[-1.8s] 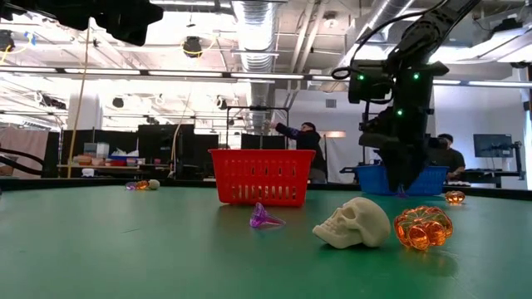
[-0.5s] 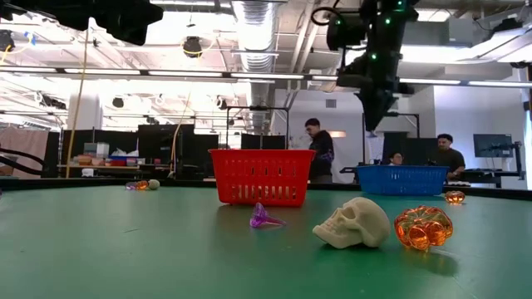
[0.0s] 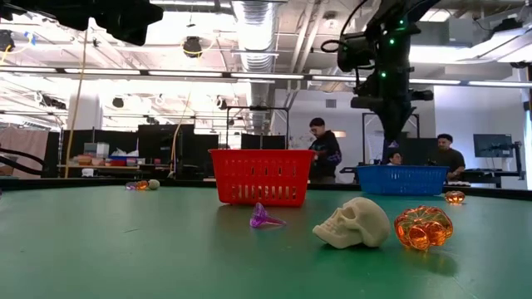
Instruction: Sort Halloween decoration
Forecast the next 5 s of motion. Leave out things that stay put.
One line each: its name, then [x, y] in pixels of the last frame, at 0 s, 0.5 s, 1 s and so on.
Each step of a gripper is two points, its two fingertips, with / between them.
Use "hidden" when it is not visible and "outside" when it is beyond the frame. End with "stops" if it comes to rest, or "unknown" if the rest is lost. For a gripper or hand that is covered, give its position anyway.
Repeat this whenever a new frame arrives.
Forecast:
robot's left gripper: [159, 13]/[136, 2] [159, 13]/[136, 2] [160, 5]/outside [161, 12]/[140, 4] [161, 19]/[140, 13] [162, 20]/[141, 13] [162, 20]/[141, 13] [164, 21]/[144, 15] [164, 20]/[144, 13] [161, 13]/[140, 2] [168, 85]/[169, 80]
robot's right gripper: [392, 142]/[394, 142] [380, 143]/[390, 141] [281, 133]/[292, 137] [256, 170]/[270, 173] [260, 188]/[274, 188] [266, 189]/[274, 188] [269, 188]/[275, 187] [262, 133]/[266, 135] [278, 126]/[282, 126] [356, 98]/[356, 98] [363, 70]/[362, 72]

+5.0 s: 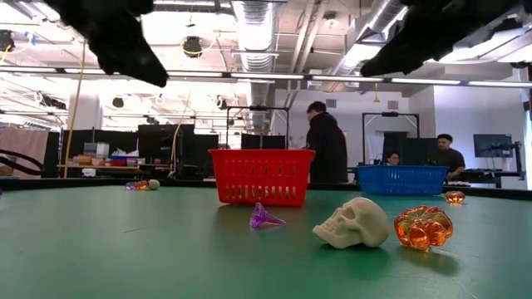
purple plastic ring: [132, 186] [132, 186] [132, 186] [132, 186] [133, 186] [172, 171] hidden hidden hidden hidden hidden
robot's left gripper: [168, 85]/[169, 80] [136, 142]/[146, 142] [131, 178]/[141, 180] [132, 185]/[142, 187] [137, 185]/[141, 186] [154, 175]/[156, 175] [267, 123]/[268, 122] [370, 130]/[370, 130] [380, 156]/[382, 155] [347, 130]/[355, 122] [242, 89]/[243, 86]
robot's right gripper: [363, 70]/[362, 72] [373, 63]/[372, 65] [370, 56]/[369, 58] [371, 57]/[369, 59] [371, 56]/[369, 59] [371, 55]/[370, 58] [371, 55]/[370, 58] [375, 54]/[373, 56] [388, 54]/[388, 56] [388, 51]/[388, 53] [391, 49]/[391, 52]

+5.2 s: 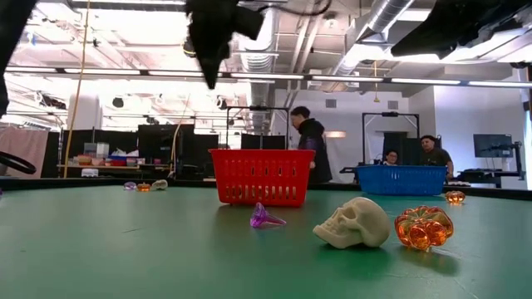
orange translucent pumpkin: [143, 187] [143, 187] [143, 187] [143, 187] [143, 187] [142, 187] [136, 166] [65, 106] hidden hidden hidden
robot's left gripper: [213, 90]/[211, 87] [140, 163]/[144, 165] [147, 169]/[152, 170] [141, 188]/[147, 189] [141, 188]/[147, 189] [138, 189]/[142, 190] [145, 178]/[148, 177] [92, 124]/[92, 118] outside outside outside
robot's right gripper: [392, 51]/[392, 53] [385, 45]/[384, 47] [375, 41]/[375, 44] [377, 40]/[376, 43] [377, 40]/[376, 43] [377, 40]/[376, 43] [377, 40]/[376, 44] [378, 44]/[377, 47] [376, 42]/[376, 45] [367, 45]/[367, 47] [365, 49]/[366, 52]

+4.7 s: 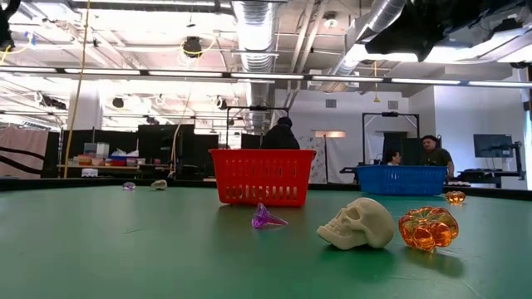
purple plastic ring: [0, 192] [0, 192] [0, 192] [27, 182] [60, 170] [93, 159] [206, 159] [338, 162] hidden hidden hidden
robot's left gripper: outside [2, 110]/outside [16, 174]/outside outside outside [40, 169]/[40, 169] [287, 99]/[287, 99] [373, 158]/[373, 158] [379, 154]/[382, 153] [341, 129]/[349, 130] [218, 87]/[221, 88]
robot's right gripper: [366, 48]/[366, 51] [365, 49]/[366, 52] [360, 63]/[361, 66] [355, 83]/[355, 85] [355, 82]/[355, 84] [357, 78]/[357, 80] [374, 37]/[374, 41] [385, 29]/[385, 31] [395, 33]/[395, 35] [393, 33]/[394, 35] [396, 45]/[395, 48]

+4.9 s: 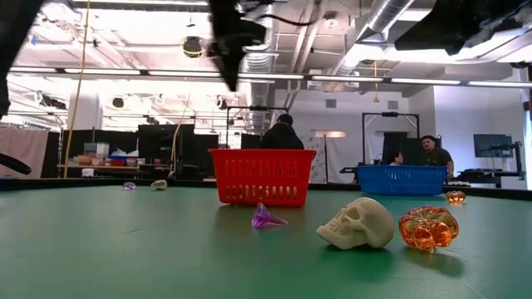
white toy skull: [358, 224] [358, 224] [358, 224] [358, 224] [358, 224] [358, 226] [325, 194] [284, 152] hidden hidden hidden
robot's left gripper: [235, 89]/[238, 90] [216, 36]/[214, 25] [197, 23]/[191, 11] [191, 12]/outside [189, 25]/[180, 13] [186, 30]/[177, 19] [186, 30]/[177, 20] [185, 40]/[177, 31] [176, 45]/[168, 37] [174, 48]/[165, 40] [173, 49]/[165, 41]
robot's right gripper: [395, 45]/[395, 47] [399, 23]/[394, 31] outside [368, 82]/[348, 101] [383, 161]/[350, 168] [378, 248]/[346, 233] [348, 217]/[333, 211] [275, 118]/[269, 117] [273, 146]/[272, 142] [343, 150]/[336, 147] [420, 164]/[424, 164]

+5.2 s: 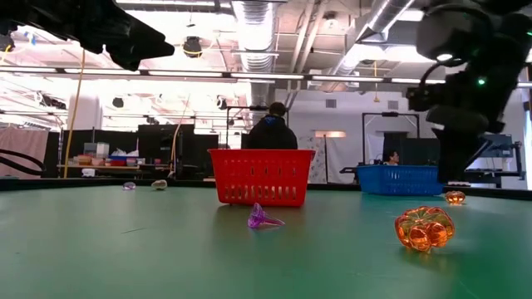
orange translucent pumpkin: [454, 197] [454, 197] [454, 197] hidden [306, 118] [293, 202] stops
orange translucent pumpkin: [425, 228] [425, 228] [427, 229] [431, 230] [431, 230] [431, 230] [431, 230] [430, 230] [424, 228] [376, 199] [227, 87]
robot's left gripper: [173, 49]/[165, 41] [173, 51]/[164, 43] [173, 53]/[165, 45] [173, 54]/[166, 46] [173, 54]/[165, 47] [170, 64]/[162, 58] stops
robot's right gripper: [441, 182]/[449, 180] [450, 200]/[466, 195] [446, 212]/[460, 212] [411, 164]/[419, 165] [210, 4]/[215, 19] [149, 53]/[153, 61] [406, 130]/[380, 142] [433, 215]/[395, 204] [440, 252]/[411, 242] [408, 230]/[397, 226] [238, 107]/[240, 108]

